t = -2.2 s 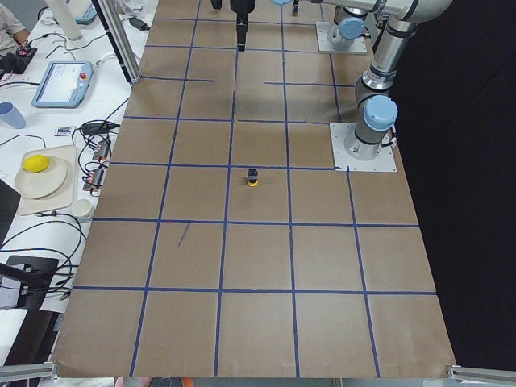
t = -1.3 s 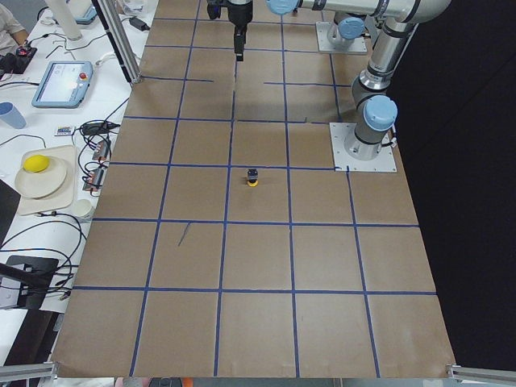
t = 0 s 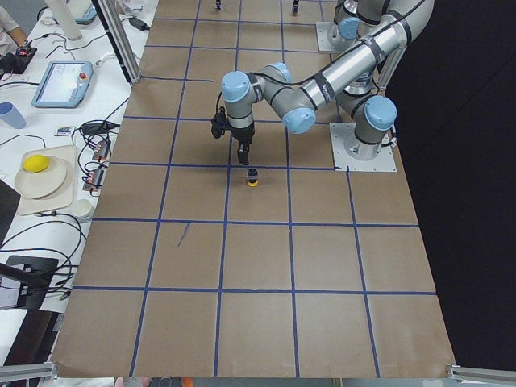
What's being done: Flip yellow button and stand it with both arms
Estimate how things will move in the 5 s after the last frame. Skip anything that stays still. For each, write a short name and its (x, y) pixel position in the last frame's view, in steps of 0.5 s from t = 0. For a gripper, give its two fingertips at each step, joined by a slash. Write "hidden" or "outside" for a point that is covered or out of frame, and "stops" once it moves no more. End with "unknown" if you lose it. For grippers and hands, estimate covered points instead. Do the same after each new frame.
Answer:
yellow push button with black body: (252, 177) (252, 177) (252, 177) (252, 177) (252, 177) (251, 175) (247, 167) (242, 158) (233, 123) hidden hidden
robot's left gripper: (247, 165)/(249, 145) (250, 176)/(249, 157) (255, 185)/(252, 167) (255, 186)/(252, 169) (255, 184)/(252, 169) (255, 181)/(254, 173) (253, 178)/(251, 171) (246, 156)/(243, 150) (237, 115)/(231, 110) (233, 59)/(226, 56) (238, 19)/(230, 16)

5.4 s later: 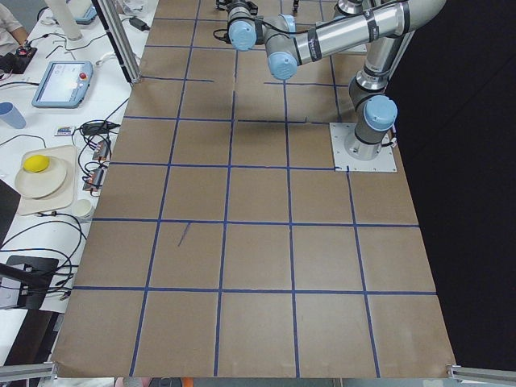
robot's left gripper: (240, 0)/outside outside outside outside outside outside outside outside outside outside outside

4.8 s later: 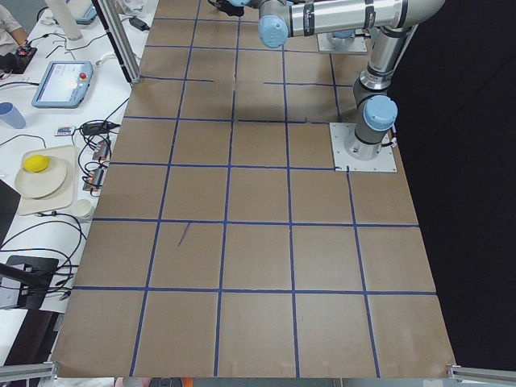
robot's left gripper: outside (238, 6)/outside (236, 24)/(220, 4) (239, 40)/(229, 18) (248, 53)/(244, 34) (249, 57)/(250, 40) stops

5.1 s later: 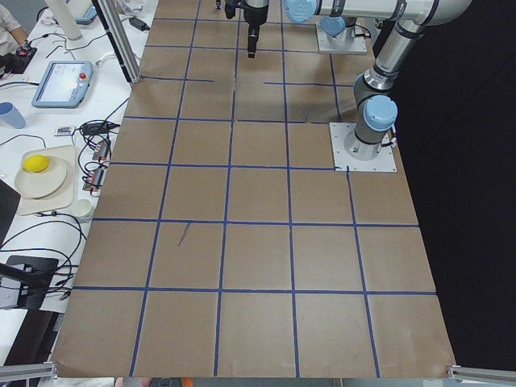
robot's right gripper: outside outside outside outside (245, 1)/outside (247, 3)/(253, 0) (246, 3)/outside outside outside outside outside

